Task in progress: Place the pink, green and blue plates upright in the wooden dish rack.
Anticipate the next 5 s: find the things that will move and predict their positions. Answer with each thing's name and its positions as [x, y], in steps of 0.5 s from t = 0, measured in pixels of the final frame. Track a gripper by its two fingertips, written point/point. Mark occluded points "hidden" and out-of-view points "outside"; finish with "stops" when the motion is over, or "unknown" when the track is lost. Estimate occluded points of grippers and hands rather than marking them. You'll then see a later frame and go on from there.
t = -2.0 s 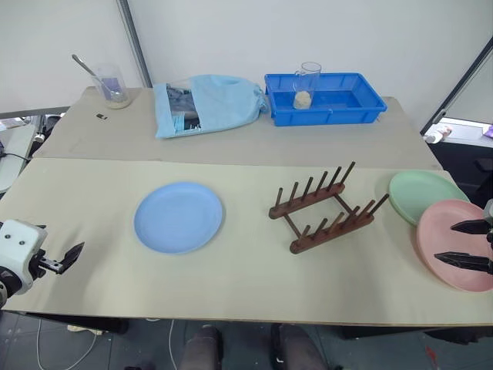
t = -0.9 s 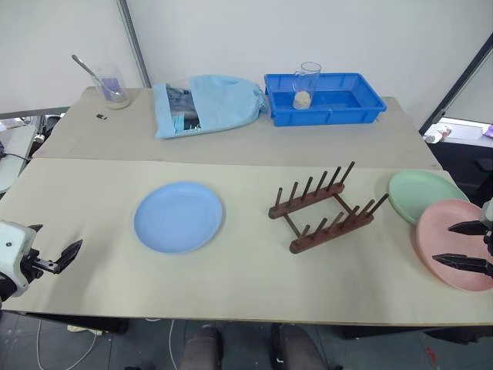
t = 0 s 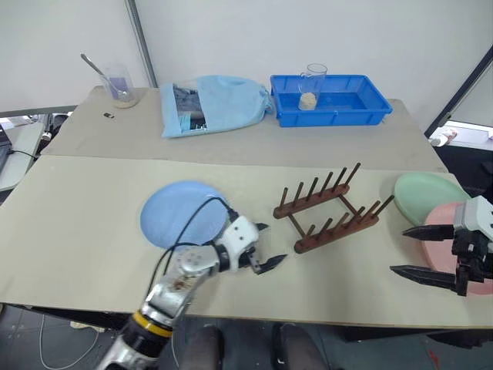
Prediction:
wooden dish rack: [330, 211] [330, 209] [329, 214] [337, 215] [340, 215] [339, 214] [335, 205] [335, 194] stops
left gripper: [269, 226]/[287, 254] [300, 231]/[314, 251] [297, 233]/[301, 247] [299, 224]/[303, 246] [298, 232]/[301, 256] [300, 248]/[300, 255] [299, 223]/[299, 229] [292, 212]/[292, 227] [280, 221]/[278, 258] [287, 224]/[283, 268] [291, 223]/[286, 268]
right gripper: [402, 234]/[390, 267] [392, 244]/[380, 281] [393, 256]/[379, 291] [388, 269]/[373, 305] [381, 261]/[368, 291] [370, 245]/[362, 259] [358, 232]/[354, 235] [374, 222]/[362, 231] [423, 223]/[392, 247] [426, 235]/[407, 244] [424, 235]/[418, 239]

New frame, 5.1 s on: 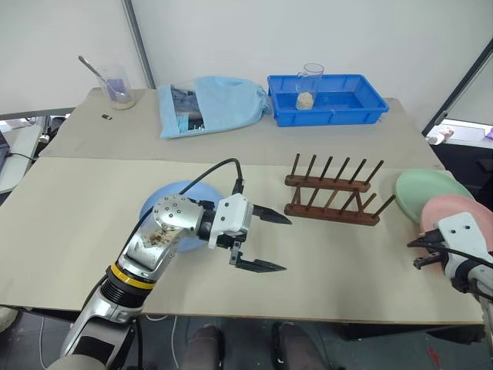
wooden dish rack: [334, 193] [330, 193] [330, 193] [330, 193] [330, 193] [330, 193] [330, 193] [328, 192] [324, 190] [323, 189] [319, 188]
pink plate: [465, 239] [475, 131] [436, 129] [403, 140] [394, 148] [392, 161] [390, 169] [384, 170] [377, 167] [376, 166] [371, 164]
green plate: [436, 199] [432, 199] [434, 200] [435, 200] [434, 199] [434, 199] [434, 199] [431, 197] [426, 193] [437, 168] [448, 73]
blue plate: [183, 217] [178, 217] [178, 217] [179, 217] [178, 218] [177, 218] [177, 218] [175, 219] [172, 220] [171, 220] [168, 223]
left gripper: [292, 223]/[287, 268] [282, 207]/[281, 252] [285, 199]/[285, 244] [288, 194]/[289, 240] [291, 188]/[292, 235] [290, 185]/[292, 232] [290, 185]/[292, 230] [293, 190]/[295, 237] [301, 202]/[299, 253] [294, 200]/[293, 251] [262, 186]/[268, 230]
right gripper: [424, 234]/[420, 238] [449, 158]/[444, 160] [431, 129]/[425, 133] [420, 124]/[415, 127] [414, 127]/[410, 130] [413, 125]/[408, 127] [436, 143]/[419, 151] [444, 176]/[419, 193] [415, 199]/[398, 220] [416, 186]/[412, 192] [434, 106]/[429, 110]

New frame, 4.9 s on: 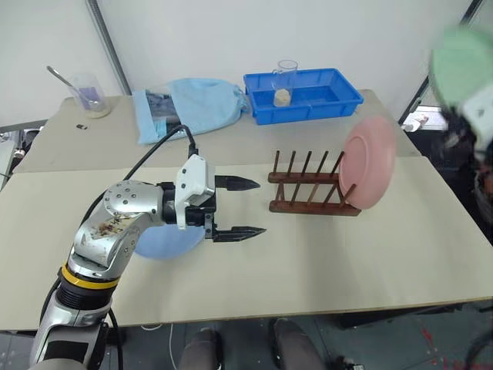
wooden dish rack: [316, 187] [329, 192] stops
pink plate: [367, 163] [386, 171] [382, 169] [381, 168] [381, 168] [381, 168] [381, 168] [383, 169] [388, 171] stops
green plate: [467, 71] [373, 82] [355, 121] [352, 136] [349, 145] [343, 164] [343, 164] [345, 165] [349, 167] stops
blue plate: [166, 224] [178, 219] [175, 218] [174, 218] [174, 218] [173, 220] [173, 219] [175, 217] [184, 207] [201, 185] [217, 163]
left gripper: [260, 186]/[267, 230] [267, 187]/[272, 233] [273, 187]/[278, 233] [277, 188]/[281, 234] [278, 187]/[283, 233] [276, 182]/[282, 227] [217, 179]/[221, 213] [148, 208]/[144, 224] [163, 214]/[158, 226] [170, 189]/[167, 199] [178, 165]/[176, 173]
right gripper: [448, 109]/[444, 113] [378, 96]/[372, 98] [364, 120]/[359, 123] [361, 130]/[357, 132] [357, 132]/[353, 135] [361, 129]/[351, 133] [363, 128]/[341, 147] [320, 162]/[309, 199] [289, 174]/[284, 209] [262, 179]/[259, 199] [236, 183]/[234, 188]

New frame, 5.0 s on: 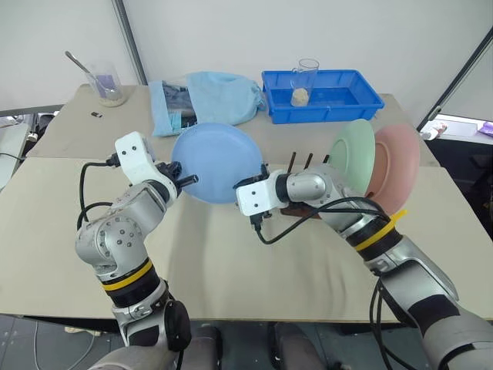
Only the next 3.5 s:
wooden dish rack: [329, 192] [319, 188] [320, 187] [323, 188] stops
pink plate: [388, 171] [375, 167] [376, 166] [377, 167] [377, 167] [377, 167] [379, 168] [382, 170]
green plate: [350, 167] [338, 163] [339, 163] [340, 164] [340, 164] [340, 164] [342, 165] [344, 166]
blue plate: [217, 163] [218, 163] [224, 116] [277, 92] [309, 118] [309, 139] [305, 162] [305, 162]
left gripper: [178, 165]/[176, 173] [175, 163]/[181, 166] [154, 158]/[179, 172] [209, 172]/[224, 209] [235, 168]/[243, 209] [239, 170]/[246, 210] [227, 172]/[236, 211] [208, 178]/[220, 214]
right gripper: [236, 183]/[234, 188] [236, 185]/[234, 190] [235, 148]/[233, 153] [280, 119]/[274, 123] [307, 128]/[301, 130] [310, 141]/[304, 143] [329, 139]/[313, 150] [361, 131]/[330, 156]

